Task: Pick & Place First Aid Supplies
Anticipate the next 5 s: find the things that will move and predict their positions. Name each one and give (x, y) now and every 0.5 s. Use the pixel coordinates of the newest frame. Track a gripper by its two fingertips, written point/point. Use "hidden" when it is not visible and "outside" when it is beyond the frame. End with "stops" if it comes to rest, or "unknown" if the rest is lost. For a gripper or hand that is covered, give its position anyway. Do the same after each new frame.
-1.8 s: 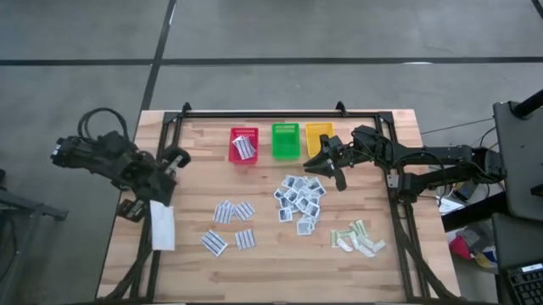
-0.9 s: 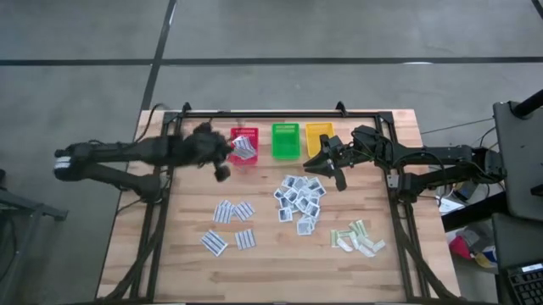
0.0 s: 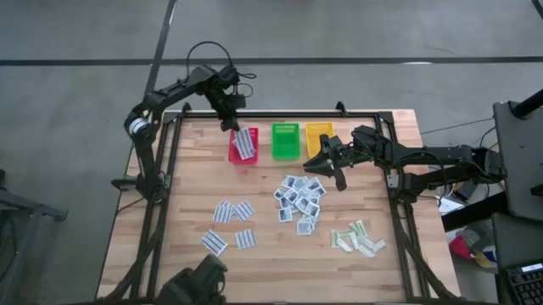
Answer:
robot's left gripper: (237, 132)/(237, 132) (237, 137)/(237, 137) (239, 138)/(239, 139) (238, 133)/(238, 136) (214, 161)/(215, 165) (198, 216)/(200, 219) (202, 224)/(205, 227) (207, 232)/(210, 235) (204, 235)/(207, 239) (200, 235)/(204, 238) (201, 233)/(201, 233)

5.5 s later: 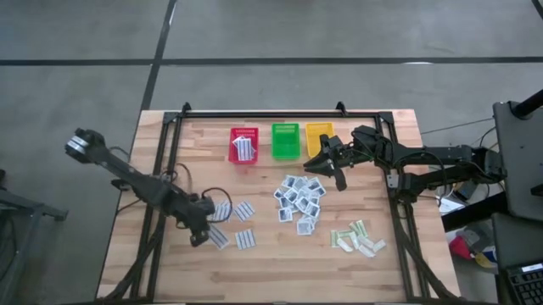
white packet with blue stripes: (216, 237) (194, 236) (172, 235) (177, 216) (224, 171) (241, 130) (243, 137) (244, 143) (244, 145) stops
robot's left gripper: (209, 230)/(209, 230) (211, 213)/(211, 213) (158, 210)/(158, 210) (211, 205)/(211, 205) (230, 171)/(230, 171) (228, 122)/(228, 122) (234, 130)/(234, 130) (238, 134)/(238, 134) (238, 139)/(238, 139) (237, 135)/(238, 139) (214, 164)/(216, 169)

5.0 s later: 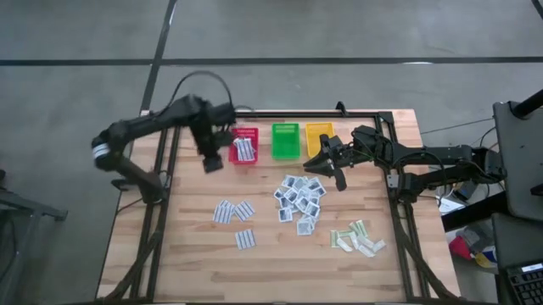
white packet with blue stripes: (243, 211) (243, 211) (243, 211) (244, 211) (245, 211) (238, 209) (219, 207) (200, 204) (190, 203) (195, 204) (200, 206)
robot's left gripper: (214, 164)/(216, 169) (215, 206)/(215, 211) (230, 201)/(230, 207) (243, 202)/(243, 208) (245, 203)/(246, 207) (251, 196)/(251, 196) (246, 183)/(246, 183) (212, 185)/(212, 185) (194, 192)/(194, 192) (230, 206)/(230, 206) (205, 206)/(205, 206)

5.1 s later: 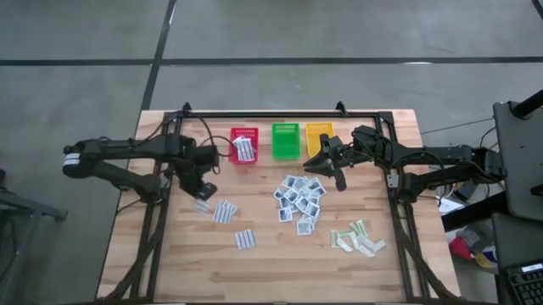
white packet with blue stripes: (201, 206) (216, 185) (232, 164) (247, 142) (246, 148) stops
robot's left gripper: (198, 198)/(198, 198) (199, 151)/(199, 151) (235, 129)/(235, 129) (244, 139)/(244, 139) (243, 143)/(243, 143) (241, 145)/(241, 145) (239, 144)/(240, 146) (224, 142)/(227, 146) (198, 168)/(201, 173) (202, 196)/(204, 201) (216, 203)/(216, 209)

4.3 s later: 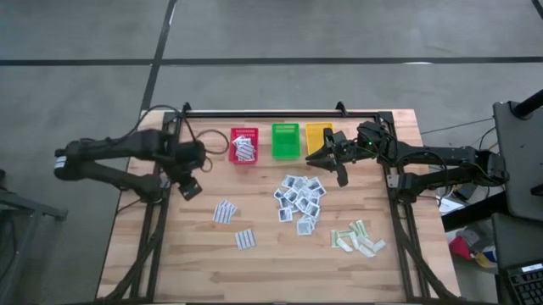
robot's left gripper: (189, 185)/(193, 190) (210, 206)/(210, 212) (218, 206)/(218, 212) (218, 207)/(218, 213) (216, 204)/(217, 210) (217, 206)/(218, 209) (218, 208)/(218, 208) (217, 217)/(217, 218) (213, 215)/(215, 220) stops

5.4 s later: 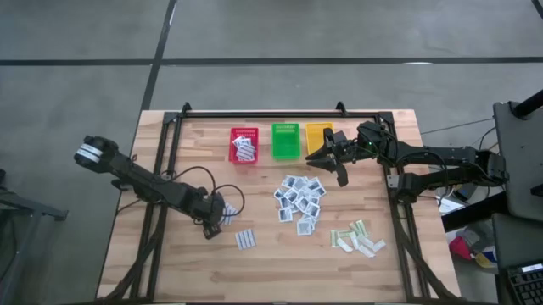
white packet with blue stripes: (223, 214) (222, 214) (223, 214) (223, 214) (226, 213) (227, 213) (228, 216) (226, 212) (224, 208) (232, 209) (199, 196)
robot's left gripper: (214, 219)/(215, 222) (216, 219)/(218, 222) (219, 221)/(220, 224) (216, 219)/(219, 227) (216, 219)/(217, 228) (215, 218)/(215, 227) (216, 217)/(215, 225) (216, 221)/(216, 224) (216, 210)/(216, 210) (229, 212)/(229, 212) (181, 194)/(181, 194)

